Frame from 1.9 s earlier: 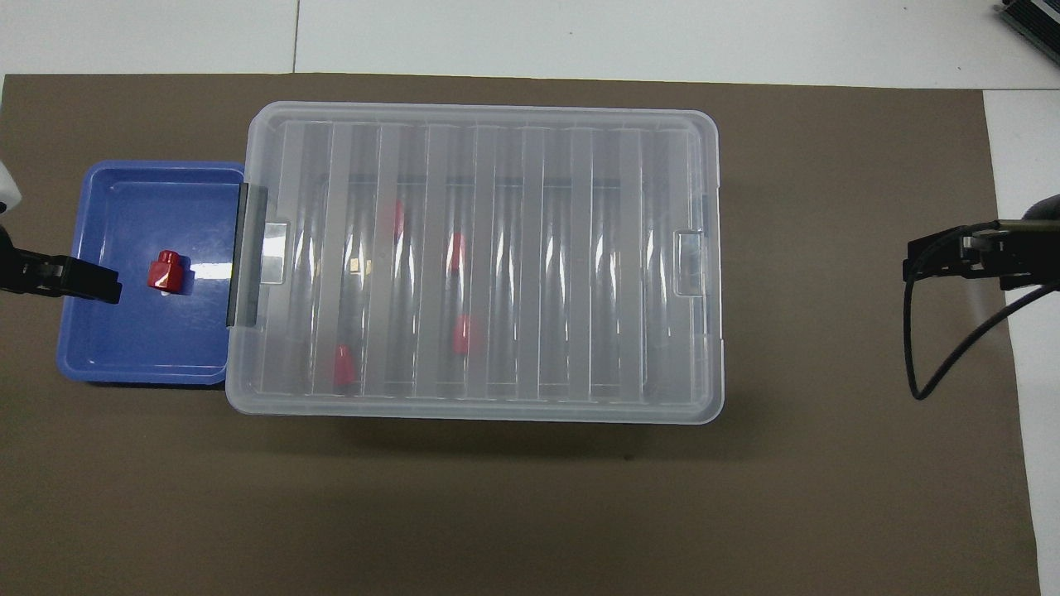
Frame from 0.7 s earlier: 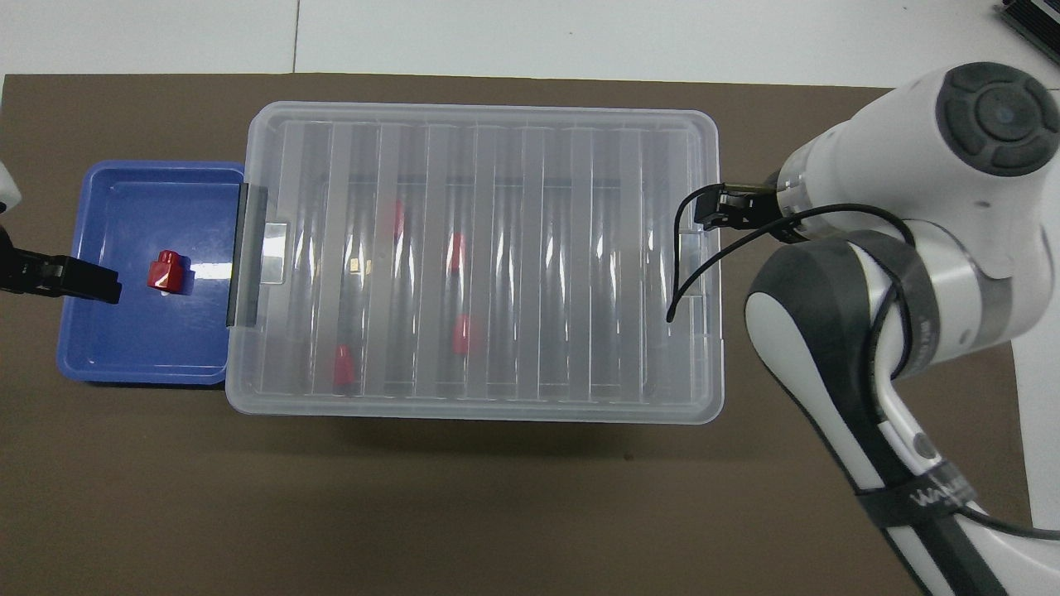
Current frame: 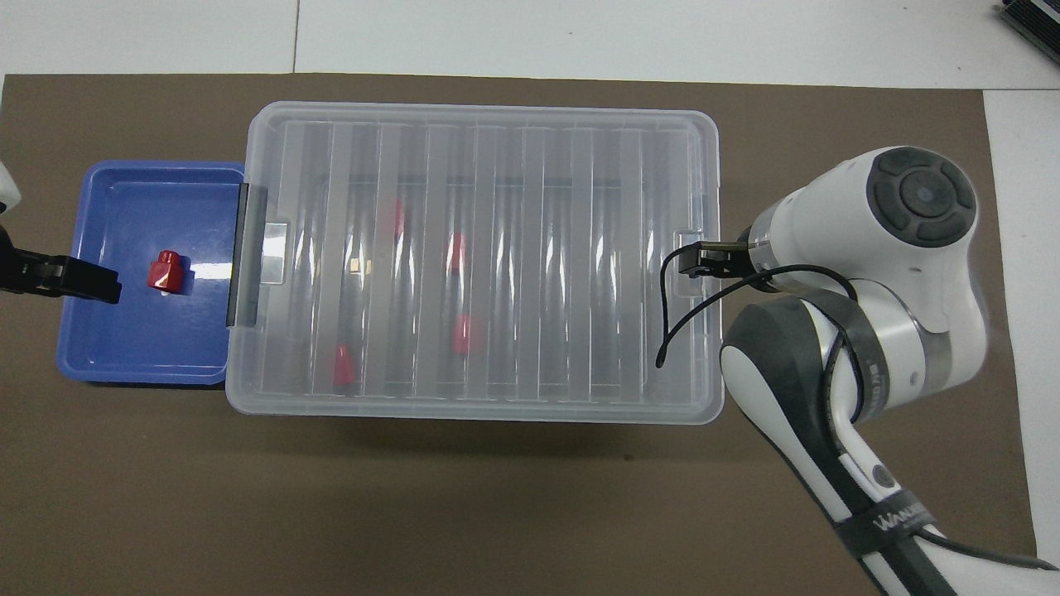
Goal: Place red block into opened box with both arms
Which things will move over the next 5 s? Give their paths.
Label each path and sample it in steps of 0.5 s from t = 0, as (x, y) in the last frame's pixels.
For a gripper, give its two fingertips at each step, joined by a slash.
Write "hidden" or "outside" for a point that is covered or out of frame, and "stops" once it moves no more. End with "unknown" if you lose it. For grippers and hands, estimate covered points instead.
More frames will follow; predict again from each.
clear plastic lid: (479, 262) (521, 262) (605, 262) (662, 263) stops
red block: (166, 272) (166, 272) (166, 272) (166, 272) (166, 272) (166, 272) (169, 272) (157, 273) (72, 289) (225, 252) (330, 224)
robot's left gripper: (107, 290)/(14, 282) (107, 290)/(14, 282) (105, 294)/(13, 286) (78, 274)/outside (170, 245)/(99, 242) (162, 263)/(97, 266) (173, 272)/(118, 274) (159, 279)/(137, 280) (77, 293)/(48, 299) (249, 239)/(223, 252) (343, 225)/(322, 236)
robot's right gripper: (764, 271)/(698, 266) (803, 274)/(740, 275) (893, 263)/(831, 271) (946, 266)/(885, 276) (953, 259)/(888, 271) (974, 249)/(896, 246) (941, 258)/(858, 247) (975, 273)/(888, 260) (991, 276)/(904, 260) stops

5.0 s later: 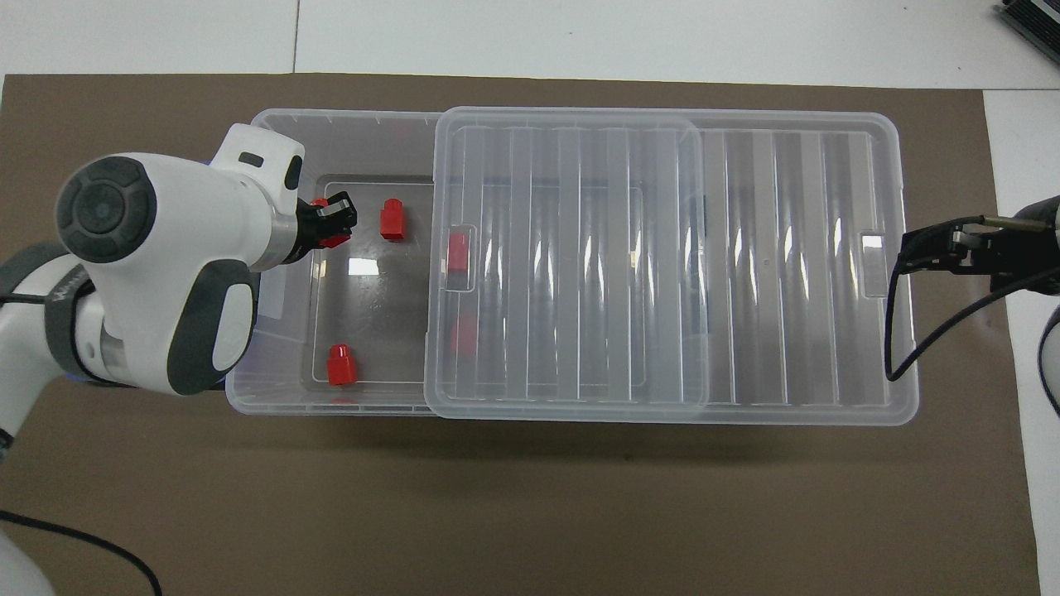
clear plastic lid: (667, 265) (667, 265) (667, 265) (667, 265) (667, 265) (667, 265) (667, 265) (655, 265) (572, 263) (507, 262) (492, 262)
red block: (330, 223) (363, 260) (369, 273) stops
robot's left gripper: (342, 224)/(321, 235) (369, 259)/(349, 267) (372, 268)/(352, 275) (371, 269)/(349, 277) (374, 251)/(318, 270) (231, 228)/(146, 247) (107, 244)/(8, 257) (115, 246)/(17, 258) (128, 244)/(34, 258) stops
robot's right gripper: (991, 276)/(904, 260) (991, 276)/(904, 260) (992, 277)/(906, 260) (1005, 282)/(919, 264) (1029, 271)/(947, 254) (983, 270)/(955, 264) (930, 277)/(929, 277) (874, 273)/(873, 273) (803, 272)/(803, 272) (753, 275)/(752, 275) (737, 279)/(736, 279)

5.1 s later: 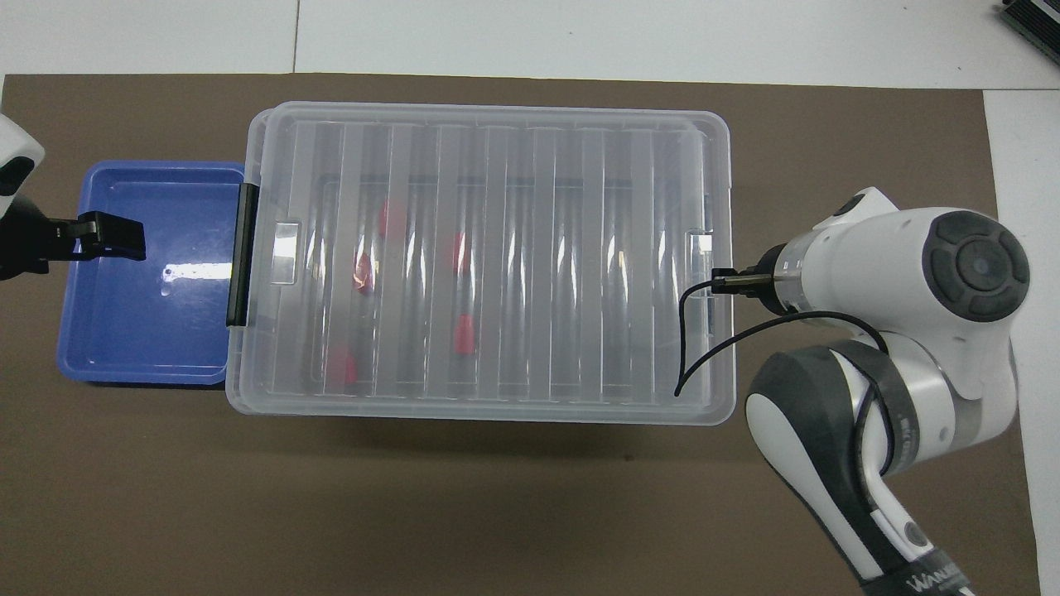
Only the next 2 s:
clear plastic lid: (490, 262) (479, 260) (469, 260) stops
robot's right gripper: (737, 279)/(736, 279) (724, 272)/(723, 272) (775, 267)/(765, 266) (944, 278)/(872, 259) (1010, 265)/(924, 242)

